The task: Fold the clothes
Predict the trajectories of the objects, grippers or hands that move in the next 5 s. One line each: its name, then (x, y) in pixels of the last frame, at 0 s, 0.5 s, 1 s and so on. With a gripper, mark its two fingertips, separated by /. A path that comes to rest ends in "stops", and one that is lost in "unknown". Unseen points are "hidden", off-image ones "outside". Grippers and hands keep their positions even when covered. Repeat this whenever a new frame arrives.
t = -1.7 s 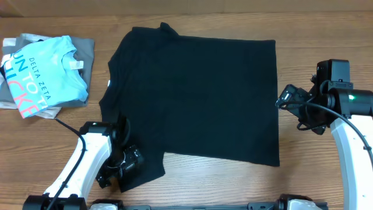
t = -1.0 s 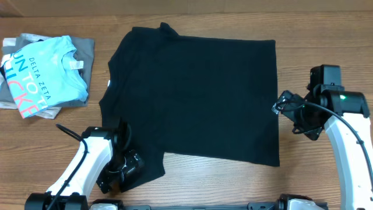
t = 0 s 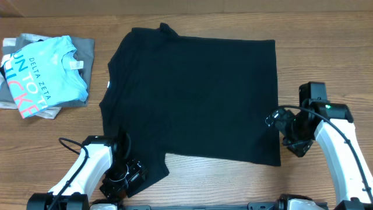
black t-shirt: (188, 100) (188, 100) (188, 100) (188, 100) (188, 101) (188, 101) (189, 103) (190, 96) (192, 88) (193, 85) (193, 84)
robot's left gripper: (122, 201)/(143, 180) (122, 202)/(144, 180) (122, 202)/(144, 180) (123, 202)/(145, 180) (127, 199)/(145, 181) (136, 193)/(137, 192) (133, 195)/(134, 195) (124, 160)/(124, 160) (120, 112)/(120, 112) (124, 99)/(124, 99) (121, 87)/(132, 81)
robot's right gripper: (266, 127)/(288, 148) (261, 142)/(278, 165) (259, 150)/(275, 173) (260, 152)/(272, 171) (261, 160)/(269, 172) (265, 160)/(266, 161) (268, 166)/(268, 166) (273, 146)/(273, 146) (273, 121)/(273, 121) (273, 103)/(273, 103) (263, 93)/(271, 110)

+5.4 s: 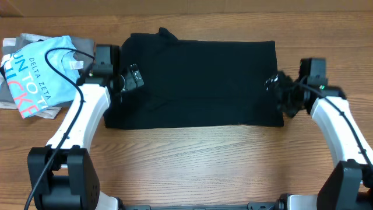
robot's left gripper: (111, 88)/(136, 77) (113, 121)/(135, 108) (135, 125)/(135, 125) (134, 129)/(134, 129) (123, 132)/(124, 132) (113, 128)/(115, 127) (128, 107)/(153, 95) (138, 116)/(161, 101) (141, 116)/(160, 102) (145, 111)/(157, 101) (149, 107)/(153, 104)
robot's right gripper: (264, 83)/(280, 103) (263, 99)/(267, 102) (264, 108)/(264, 108) (264, 118)/(264, 118) (266, 120)/(266, 120) (280, 114)/(287, 120) (261, 87)/(279, 103) stops

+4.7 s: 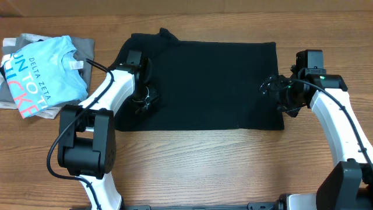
robot's left gripper: (148, 108)/(154, 103) (151, 106)/(151, 106) (150, 89)/(151, 89) (148, 79)/(152, 76) (135, 82)/(149, 75) (116, 99)/(133, 82) (128, 104)/(143, 86) (134, 99)/(146, 84) (139, 91)/(142, 86) (140, 78)/(146, 72) (138, 60)/(154, 45)

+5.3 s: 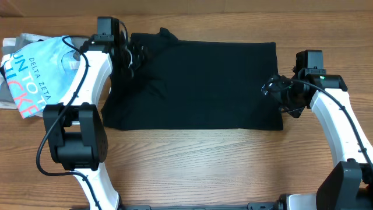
robot's left gripper: (139, 68)/(152, 56) (134, 87)/(148, 76) (141, 84)/(153, 75) (147, 72)/(158, 63) (146, 66)/(159, 56) (134, 12)/(154, 3) (132, 16)/(153, 13) (126, 33)/(145, 32) (128, 34)/(145, 34) (133, 34)/(141, 34) (137, 35)/(137, 35)
robot's right gripper: (262, 91)/(283, 107) (262, 89)/(283, 105) (262, 90)/(283, 106) (262, 92)/(283, 108) (262, 92)/(283, 108) (266, 53)/(289, 67) (260, 37)/(283, 49) (259, 43)/(282, 52) (259, 49)/(282, 58) (261, 45)/(285, 53) (260, 41)/(283, 48)

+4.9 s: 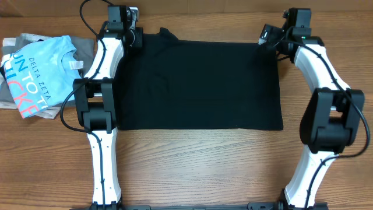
robot's left gripper: (137, 35)/(137, 35) (137, 35)/(137, 35) (137, 35)/(137, 35) (137, 35)/(137, 35) (137, 35)/(137, 35) (134, 33)/(134, 33) (120, 20)/(145, 19) (145, 29)/(161, 31) (153, 33)/(167, 35) (160, 35)/(160, 35) (156, 34)/(158, 34)
robot's right gripper: (262, 37)/(285, 44) (260, 42)/(282, 48) (265, 46)/(280, 50) (272, 48)/(273, 48) (275, 47)/(275, 47) (277, 49)/(277, 49) (274, 50)/(274, 50) stops

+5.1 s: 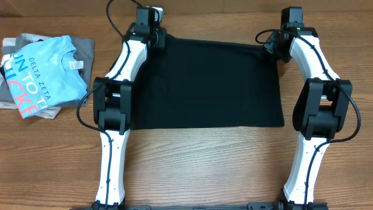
black t-shirt: (194, 83) (193, 82) (194, 89) (193, 95) (192, 100) stops
robot's left gripper: (156, 33)/(157, 33) (152, 30)/(154, 30) (150, 52)/(150, 52) (142, 64)/(143, 64) (128, 77)/(150, 79) (131, 75)/(156, 76) (132, 86)/(156, 86) (124, 94)/(146, 91) (135, 92)/(135, 92) (130, 104)/(130, 104) (118, 110)/(119, 110)
robot's right gripper: (273, 52)/(273, 52) (273, 56)/(273, 56) (278, 60)/(278, 60) (278, 73)/(278, 73) (276, 80)/(284, 85) (267, 75)/(292, 87) (262, 74)/(287, 87) (254, 73)/(279, 83) stops

